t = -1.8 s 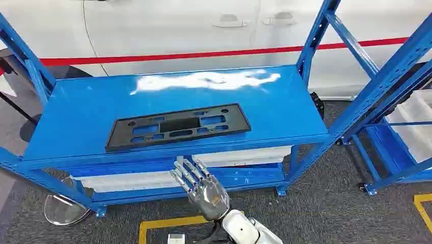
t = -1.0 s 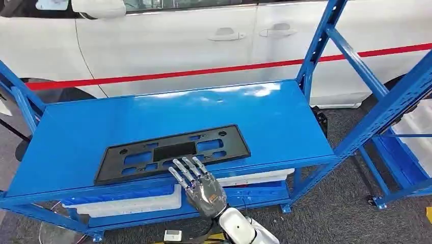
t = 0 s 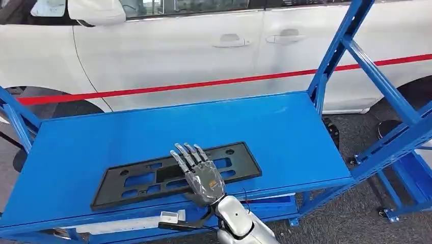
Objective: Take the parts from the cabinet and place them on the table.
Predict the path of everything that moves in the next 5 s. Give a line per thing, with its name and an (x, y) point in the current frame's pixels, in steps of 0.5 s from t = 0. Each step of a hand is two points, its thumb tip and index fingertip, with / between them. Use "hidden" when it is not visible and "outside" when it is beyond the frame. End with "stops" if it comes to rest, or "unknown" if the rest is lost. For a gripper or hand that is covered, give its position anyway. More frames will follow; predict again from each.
black license plate holder: (178, 175) (175, 171) (173, 167) (161, 150) (147, 130) (233, 106) (335, 117) (339, 142) (337, 153) stops
right hand: (184, 179)/(171, 152) (185, 173)/(172, 149) (187, 168)/(173, 147) (189, 166)/(181, 144) (192, 165)/(191, 141) (221, 157)/(232, 146) (268, 170)/(285, 174) (279, 193)/(294, 198) (277, 201)/(291, 207) (278, 202)/(293, 208) (281, 202)/(296, 208)

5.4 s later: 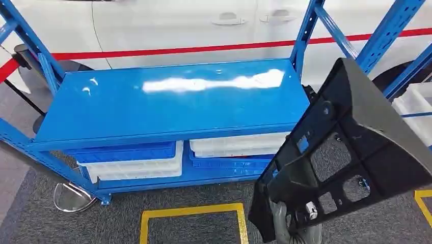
black license plate holder: (341, 155) (358, 165) (365, 172) (365, 171) (363, 171) (362, 170) (359, 168) stops
right hand: (281, 203)/(297, 210) (300, 206)/(320, 216) (309, 209)/(331, 220) (310, 208)/(331, 219) (307, 208)/(329, 220) (308, 207)/(329, 218) (306, 207)/(327, 219) stops

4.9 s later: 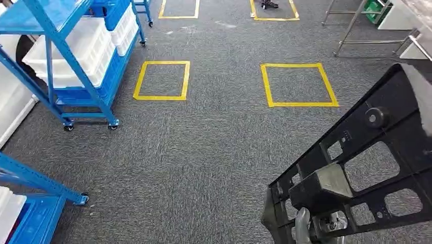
black license plate holder: (356, 167) (355, 166) (352, 166) (351, 166) (349, 165) (351, 166) (348, 164) (343, 161) (339, 158) (339, 155) (341, 151)
right hand: (304, 208)/(324, 220) (303, 210)/(323, 220) (301, 208)/(321, 219) (300, 210)/(319, 220) (298, 209)/(317, 218) (301, 210)/(319, 220) (298, 208)/(316, 217) (294, 208)/(312, 215) (291, 205)/(308, 212) (297, 201)/(314, 205) (310, 196)/(327, 198)

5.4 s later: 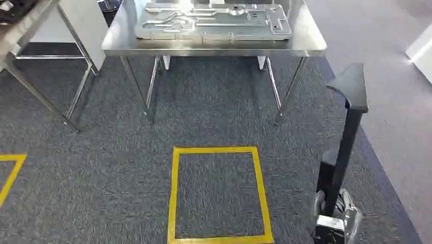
black license plate holder: (343, 148) (341, 152) (339, 156) (335, 158) (328, 158) (321, 158) (310, 138) (283, 108) (257, 107) (248, 108) (240, 108)
right hand: (321, 193)/(338, 192) (319, 196)/(336, 195) (318, 200)/(335, 198) (316, 200)/(332, 199) (314, 197)/(330, 195) (311, 195)/(328, 190) (311, 173)/(323, 163) (297, 136)/(297, 118) (270, 126)/(262, 107) (261, 124)/(252, 107) (252, 123)/(243, 107)

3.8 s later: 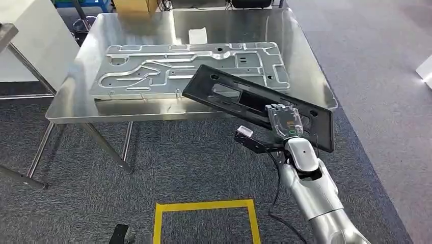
black license plate holder: (260, 107) (252, 108) (243, 108) (235, 109) (233, 115) (231, 115) (231, 116) (231, 117) (231, 118) (244, 109) (233, 98)
right hand: (273, 126)/(266, 107) (264, 125)/(256, 107) (255, 123)/(247, 107) (246, 122)/(237, 107) (245, 128)/(235, 113) (243, 128)/(234, 113) (246, 126)/(237, 109) (249, 125)/(240, 106) (252, 123)/(244, 102) (257, 124)/(248, 102) (261, 123)/(252, 102)

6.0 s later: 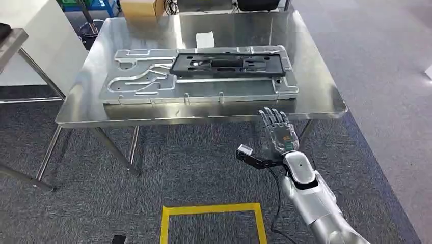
black license plate holder: (227, 65) (233, 52) (223, 39) (225, 29) (222, 23) (222, 17) (241, 12) (261, 7) (296, 10) (342, 18) (379, 24)
right hand: (269, 133)/(260, 111) (309, 197)/(309, 170) (355, 237)/(358, 225) outside outside outside outside outside outside outside outside

